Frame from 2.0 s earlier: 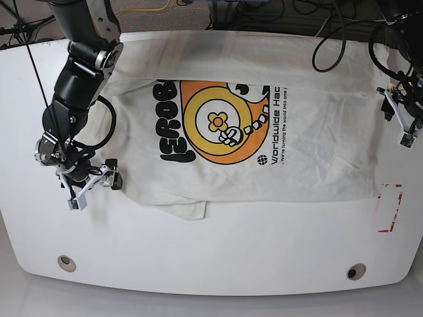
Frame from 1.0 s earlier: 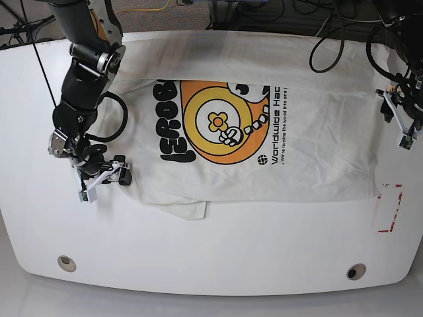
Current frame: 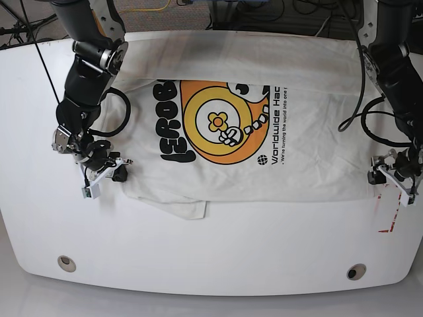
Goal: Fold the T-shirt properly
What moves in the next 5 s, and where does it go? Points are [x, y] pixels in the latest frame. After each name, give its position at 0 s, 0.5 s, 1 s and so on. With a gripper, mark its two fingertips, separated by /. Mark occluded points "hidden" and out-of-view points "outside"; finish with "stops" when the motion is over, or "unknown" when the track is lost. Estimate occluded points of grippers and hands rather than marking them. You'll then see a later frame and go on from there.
white printed T-shirt: [238, 119] [238, 119] [238, 119] [238, 119] [235, 121] [232, 119] [230, 114] [228, 107] [228, 94] [230, 90] [230, 90]
robot's left gripper: [395, 184]/[373, 186] [385, 179]/[362, 186] [375, 185]/[353, 192] [353, 191]/[352, 191] [360, 198]/[359, 198] [362, 205]/[361, 205] [362, 189]/[361, 189] [376, 158]/[375, 158] [375, 123]/[374, 122] [378, 110]/[371, 106] [388, 116]/[368, 105]
robot's right gripper: [122, 181]/[121, 181] [122, 181]/[121, 181] [122, 181]/[121, 181] [121, 181]/[120, 181] [115, 185]/[114, 185] [95, 196]/[94, 196] [83, 176]/[82, 176] [76, 150]/[75, 150] [88, 119]/[87, 119] [95, 107]/[93, 107] [105, 105]/[78, 108]

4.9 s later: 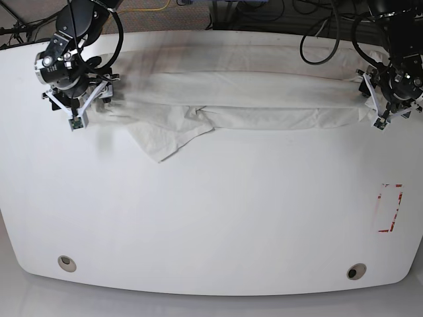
white printed T-shirt: [230, 90] [230, 90] [230, 90] [230, 90] [230, 93] [231, 97] stops
robot's left gripper: [385, 112]/[366, 101] [390, 144]/[368, 133] [394, 138]/[372, 131] [388, 115]/[367, 109] [387, 99]/[368, 93] [387, 109]/[367, 104] [384, 113]/[365, 106] stops
robot's right gripper: [107, 103]/[81, 108] [109, 123]/[83, 125] [114, 126]/[94, 128] [110, 120]/[106, 121] [103, 102]/[98, 103] [92, 106]/[87, 106] [90, 123]/[85, 124] [124, 151]/[100, 154] [145, 164]/[123, 167] [161, 160]/[141, 163] [160, 157]/[156, 158]

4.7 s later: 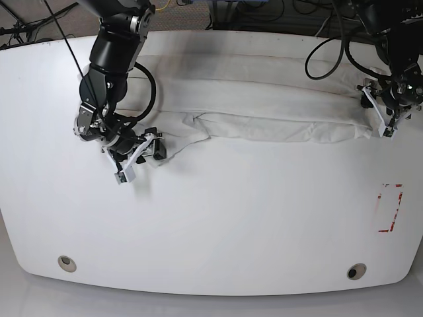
robot's left gripper: [382, 113]/[363, 107] [383, 113]/[363, 107] [382, 114]/[363, 108] [383, 113]/[363, 107] [382, 114]/[363, 107] [382, 114]/[363, 107] [382, 114]/[363, 107] [382, 114]/[363, 107] [382, 116]/[363, 110] [389, 129]/[369, 126] [390, 116]/[373, 115]
robot's right gripper: [163, 158]/[147, 160] [156, 156]/[155, 156] [130, 154]/[129, 154] [110, 120]/[109, 120] [101, 107]/[97, 108] [98, 100]/[77, 102] [136, 109]/[117, 114] [120, 95]/[114, 96] [116, 97]/[110, 98] stops

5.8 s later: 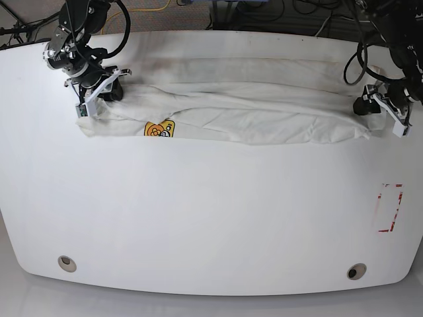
white printed T-shirt: [235, 100] [236, 101] [236, 102] [225, 102] [202, 102] [197, 103] [193, 105] stops
robot's left gripper: [374, 116]/[358, 116] [362, 111]/[360, 111] [369, 123]/[366, 122] [319, 121]/[316, 119] [256, 127]/[253, 124] [237, 131]/[234, 128] [229, 130]/[218, 117] [204, 145]/[189, 121] [265, 149]/[252, 137] [264, 112]/[260, 109] [266, 110]/[262, 107]
robot's right gripper: [119, 98]/[113, 99] [120, 98]/[114, 99] [121, 99]/[115, 99] [121, 101]/[115, 101] [121, 101]/[115, 102] [121, 103]/[115, 103] [121, 103]/[115, 103] [121, 103]/[115, 103] [121, 103]/[115, 104] [132, 115]/[115, 118] [89, 122]/[65, 117]

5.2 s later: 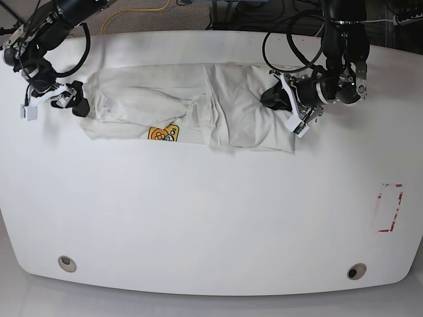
white printed T-shirt: [192, 106] [193, 107] [193, 107] [193, 108] [192, 111] [191, 114] [196, 117] [209, 118] [215, 118] [219, 118] [219, 119]
robot's left gripper: [270, 110]/[266, 107] [272, 110]/[268, 108] [272, 111]/[268, 108] [272, 111]/[268, 108] [270, 112]/[267, 110] [257, 116]/[253, 113] [250, 114]/[246, 111] [247, 114]/[243, 110] stops
robot's right gripper: [80, 118]/[61, 110] [84, 117]/[68, 106] [110, 124]/[93, 115] [122, 118]/[105, 112] [114, 105]/[112, 105] [101, 117]/[97, 116] [136, 139]/[132, 139] [187, 145]/[183, 145] [219, 131]/[215, 132] [233, 135]/[217, 138] [247, 144]/[212, 151]

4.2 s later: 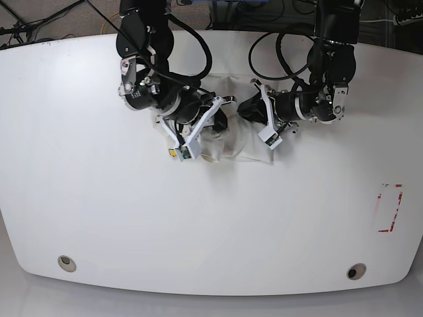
white printed T-shirt: [217, 118] [220, 119] [218, 118] [223, 120] [227, 123] stops
robot's left gripper: [246, 114]/[243, 111] [246, 114]/[243, 111] [243, 115]/[239, 112] [250, 125]/[242, 119] [261, 140]/[254, 134] [288, 151]/[281, 145] [337, 157]/[329, 152] [314, 138]/[306, 132] [261, 147]/[253, 139] [255, 151]/[247, 143] [246, 156]/[239, 151]
robot's right gripper: [224, 129]/[220, 130] [244, 137]/[214, 143] [246, 146]/[211, 153] [235, 163]/[199, 171] [237, 139]/[203, 152] [257, 114]/[227, 138] [237, 112]/[219, 128] [224, 110]/[205, 125] [225, 107]/[207, 123] [224, 103]/[206, 119] [229, 98]/[211, 114]

